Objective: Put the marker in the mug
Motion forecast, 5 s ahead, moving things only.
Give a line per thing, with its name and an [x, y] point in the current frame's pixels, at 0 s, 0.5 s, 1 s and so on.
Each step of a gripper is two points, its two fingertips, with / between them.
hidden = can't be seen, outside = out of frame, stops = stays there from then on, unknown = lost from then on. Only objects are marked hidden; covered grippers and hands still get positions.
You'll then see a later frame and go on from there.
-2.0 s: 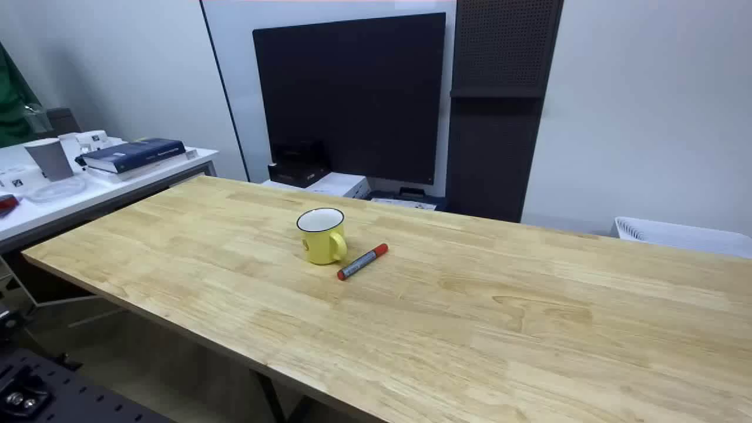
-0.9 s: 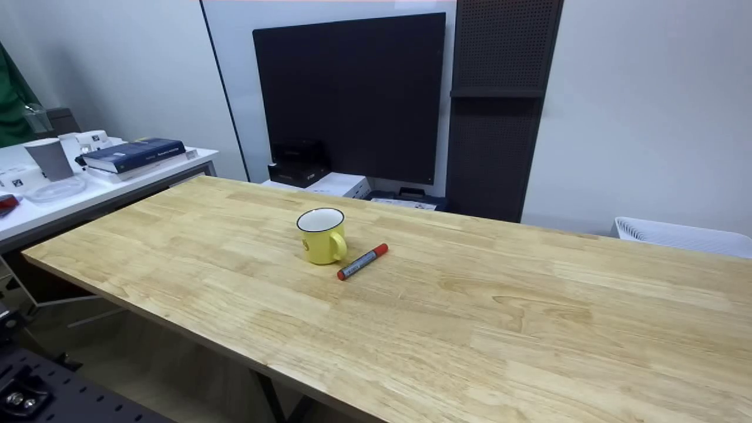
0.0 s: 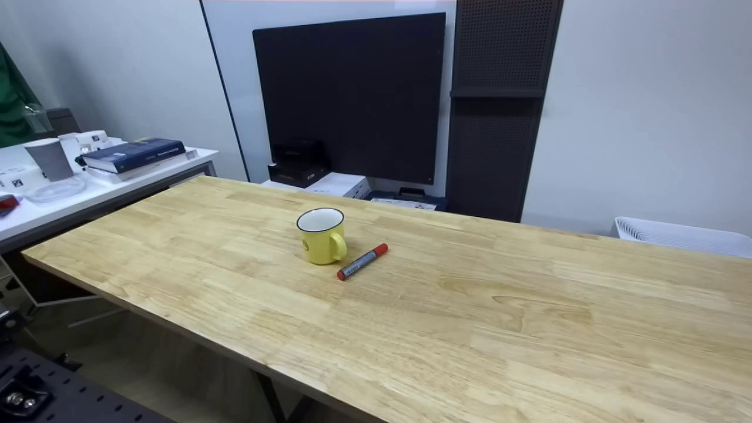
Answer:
gripper: outside [426, 11]/[375, 23] [407, 115]/[365, 118] [394, 132]/[354, 132] [396, 166]/[362, 155] [402, 197]/[371, 182] [390, 210]/[360, 194] [390, 236]/[363, 218] [398, 255]/[372, 235] [390, 261]/[366, 241] [380, 260]/[369, 250]

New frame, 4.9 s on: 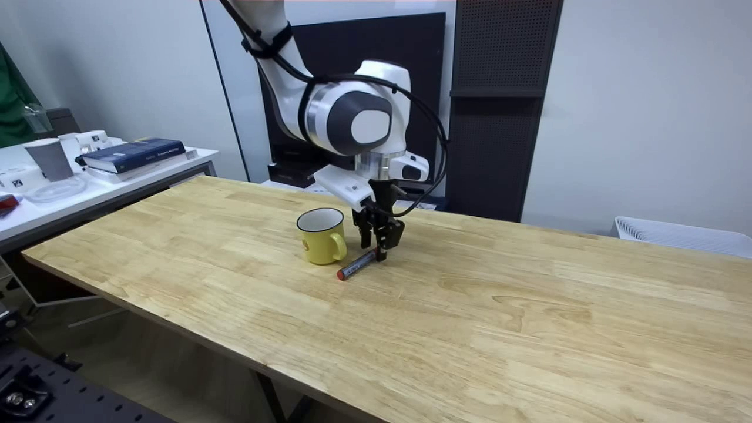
red-capped marker: [362, 262] [360, 260] [371, 242] [373, 192] [373, 149] [358, 149] [340, 147] [323, 148] [319, 156] [326, 169] [336, 189]
gripper: [382, 260]/[367, 248] [376, 258]/[371, 253] [388, 238]/[382, 234] [395, 177]/[388, 175] [382, 130]/[375, 131] [354, 136]/[347, 136] [348, 135]/[341, 136] [324, 134]/[318, 135] [323, 146]/[317, 146] [332, 150]/[326, 150] [342, 177]/[336, 176]

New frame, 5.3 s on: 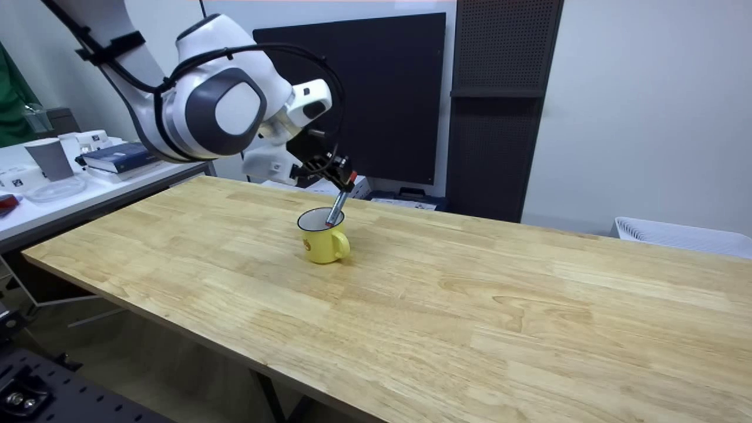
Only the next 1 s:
red-capped marker: [341, 200] [325, 226] [325, 226]

